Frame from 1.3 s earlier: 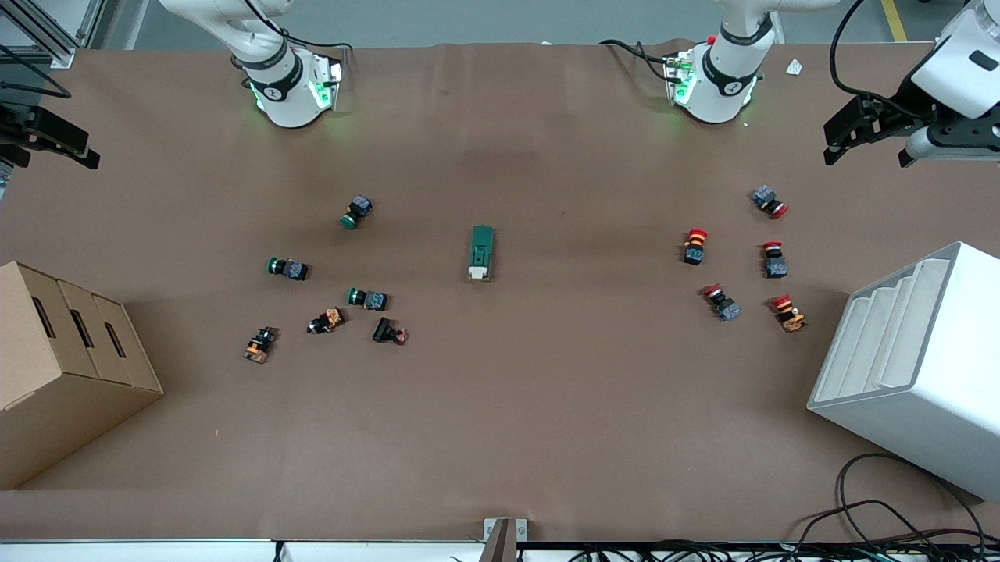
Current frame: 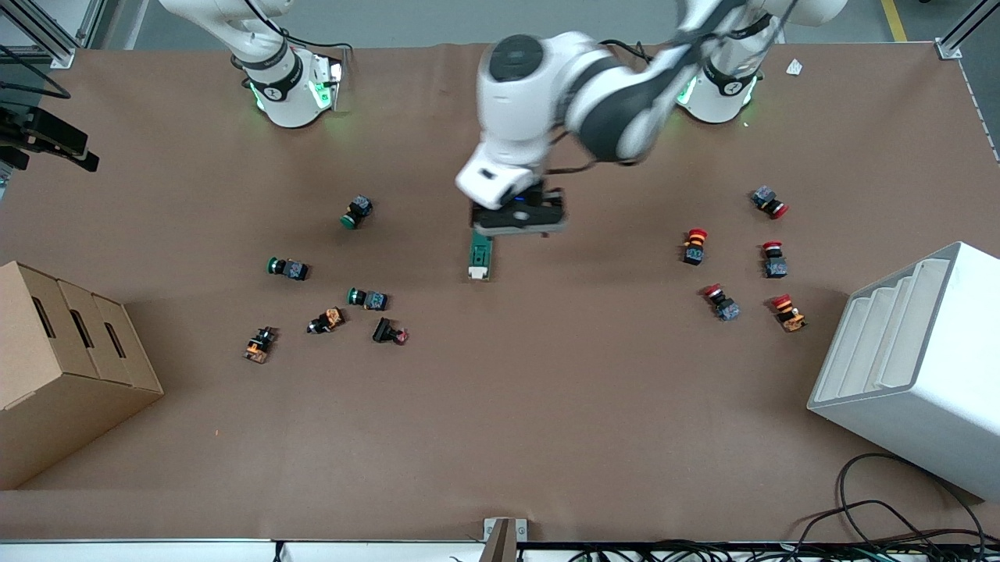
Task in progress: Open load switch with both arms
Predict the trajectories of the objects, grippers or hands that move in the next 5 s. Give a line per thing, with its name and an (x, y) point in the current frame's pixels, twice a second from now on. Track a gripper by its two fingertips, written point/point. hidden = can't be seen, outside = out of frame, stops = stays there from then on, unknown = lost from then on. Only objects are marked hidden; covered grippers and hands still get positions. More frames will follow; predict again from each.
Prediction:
robot's left gripper: (491, 238)/(542, 235) (446, 239)/(487, 232) (454, 238)/(492, 237) (463, 243)/(500, 245) stops
robot's right gripper: (32, 165)/(97, 166) (61, 196)/(121, 197) (112, 244)/(165, 247) (218, 232)/(264, 257) (367, 248)/(394, 287) (441, 257)/(451, 298) (470, 249)/(476, 289) (474, 245)/(479, 284) (471, 231)/(477, 271) (474, 211)/(482, 252) (473, 199)/(481, 239)

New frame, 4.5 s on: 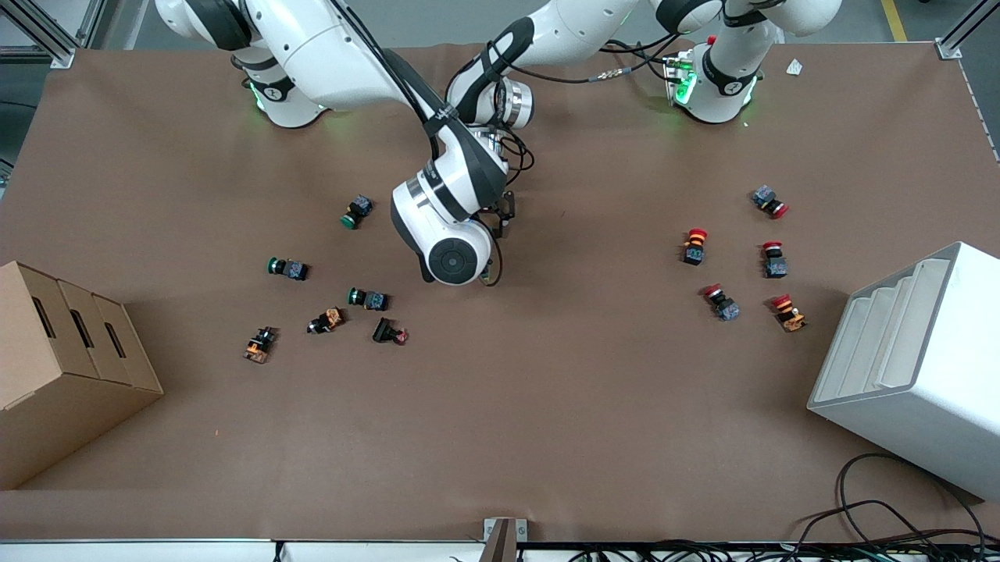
robot's left gripper: (461, 236)/(499, 238) (462, 236)/(499, 238) (462, 236)/(499, 238) (462, 236)/(499, 239) (466, 240)/(503, 241) (468, 241)/(506, 236) (447, 249)/(488, 237) (483, 278)/(529, 261) (573, 285)/(629, 268) (687, 278)/(750, 265) (795, 225)/(863, 219)
robot's right gripper: (474, 209)/(482, 249) (473, 199)/(481, 238) (475, 198)/(483, 236) (466, 201)/(480, 238) (389, 241)/(422, 272) (269, 300)/(317, 313) (148, 314)/(203, 317) (87, 298)/(145, 298) (69, 293)/(128, 292) (76, 287)/(134, 286) (64, 268)/(125, 266)

